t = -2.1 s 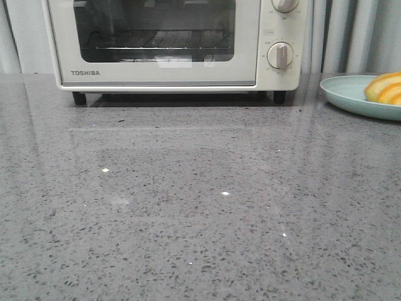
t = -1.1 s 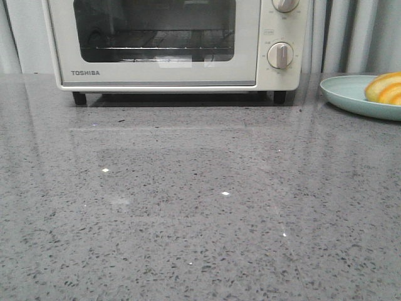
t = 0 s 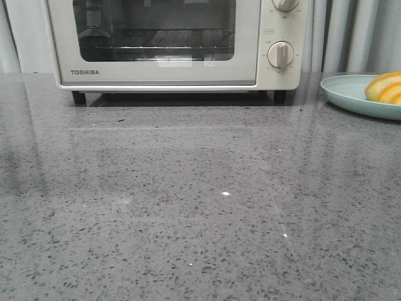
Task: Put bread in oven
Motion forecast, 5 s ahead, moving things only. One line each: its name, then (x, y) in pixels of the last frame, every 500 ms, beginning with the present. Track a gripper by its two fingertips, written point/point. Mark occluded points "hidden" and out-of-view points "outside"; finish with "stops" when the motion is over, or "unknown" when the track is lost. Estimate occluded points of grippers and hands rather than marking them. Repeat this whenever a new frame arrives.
oven door with glass window: (154, 23) (154, 23) (154, 23) (154, 23) (151, 34) (146, 65) (145, 102) stops
left gripper: outside outside outside outside outside (137, 71)/(142, 57) (118, 107)/(127, 95) outside outside outside outside

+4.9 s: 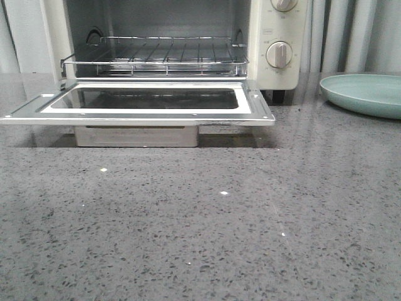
golden croissant: hidden hidden (161, 17) (153, 26) (173, 33) (176, 36) stops
right gripper: outside outside (180, 40)/(194, 29) (164, 49)/(186, 39) (170, 51)/(204, 45) outside outside outside outside outside outside

